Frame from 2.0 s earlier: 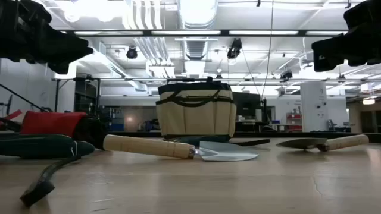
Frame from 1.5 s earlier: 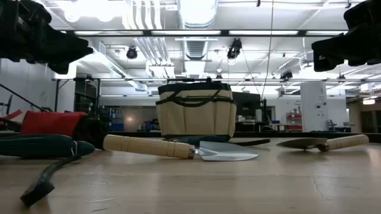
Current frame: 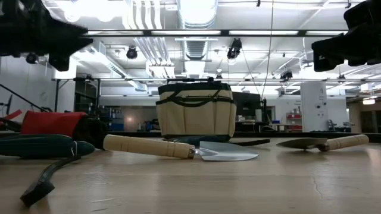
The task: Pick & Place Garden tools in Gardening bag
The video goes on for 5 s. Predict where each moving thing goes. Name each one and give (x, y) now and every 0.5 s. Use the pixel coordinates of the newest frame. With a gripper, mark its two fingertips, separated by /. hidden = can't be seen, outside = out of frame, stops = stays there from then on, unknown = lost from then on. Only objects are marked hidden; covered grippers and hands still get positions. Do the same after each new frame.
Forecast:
red and black gloves: (63, 130) (63, 130) (63, 130) (63, 130) (63, 130) (63, 130) (63, 130) (62, 131) (82, 114) (115, 84) (158, 56)
robot's left gripper: (93, 41)/(89, 33) (92, 25)/(88, 12) (91, 14)/(86, 1) (104, 38)/(100, 27) (109, 57)/(108, 49) (96, 86)/(90, 84) (70, 114)/(63, 117) (67, 121)/(58, 125) (66, 124)/(65, 124) (121, 66)/(121, 67) (162, 45)/(162, 45)

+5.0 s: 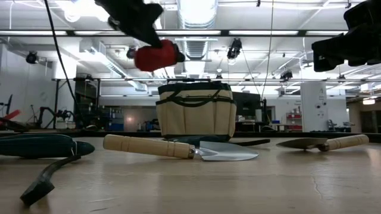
red and black gloves: (158, 56) (181, 58) (187, 70) hidden hidden hidden hidden hidden hidden hidden hidden
robot's left gripper: (162, 45)/(162, 45) (181, 49)/(182, 49) (187, 64)/(187, 64) (191, 67)/(193, 69) (184, 64)/(194, 69) (189, 57)/(200, 62) (204, 56)/(215, 53) (239, 75)/(251, 73) (260, 109)/(272, 114) (257, 134)/(269, 143) (260, 141)/(267, 144)

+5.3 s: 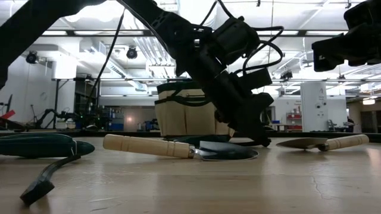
dark green pruning shears: (194, 142) (189, 134) (184, 126) (175, 120) (154, 113) (158, 100) (121, 73) (145, 68) (148, 71) (150, 74) (164, 68)
robot's left gripper: (263, 142)/(264, 142) (259, 115)/(260, 115) (238, 69)/(238, 69) (221, 66)/(221, 66) (191, 50)/(191, 50) (164, 28)/(164, 28) (151, 11)/(151, 11) (153, 4)/(153, 4) (148, 6)/(148, 6) (171, 13)/(171, 14) (176, 6)/(176, 6)

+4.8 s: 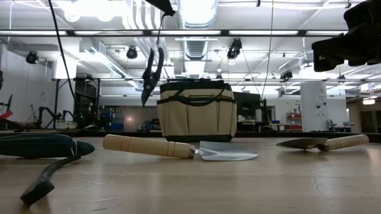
dark green pruning shears: (152, 75) (162, 71) (157, 75) (125, 68) (163, 68) (165, 64) (167, 60) (174, 70) (172, 67) (167, 67) (168, 72)
robot's left gripper: (172, 13)/(172, 13) (178, 7)/(178, 7) (176, 14)/(176, 15) (143, 5)/(143, 5) (175, 7)/(175, 7) (173, 2)/(173, 2) outside (184, 7)/(185, 7) outside (178, 1)/(178, 1) (180, 5)/(180, 5)

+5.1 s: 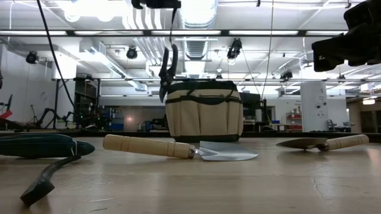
dark green pruning shears: (168, 73) (170, 68) (173, 71) (179, 71) (180, 65) (179, 67) (177, 69) (172, 66) (176, 65) (186, 70) (190, 72)
robot's left gripper: (179, 4)/(179, 4) outside (186, 1)/(186, 1) (191, 4)/(191, 4) outside outside (181, 3)/(181, 3) outside outside (199, 7)/(199, 7) (206, 14)/(206, 14)

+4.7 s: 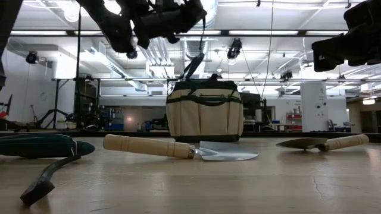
dark green pruning shears: (189, 73) (190, 72) (193, 72) (191, 70) (189, 67) (185, 67) (178, 71) (172, 75) (172, 82) (172, 87) (173, 88)
robot's left gripper: (204, 11)/(204, 11) (206, 12)/(206, 12) (210, 11)/(210, 11) (211, 2)/(212, 2) outside outside (164, 0)/(164, 0) outside (172, 11)/(172, 10) (181, 32)/(181, 32) (190, 24)/(190, 24)

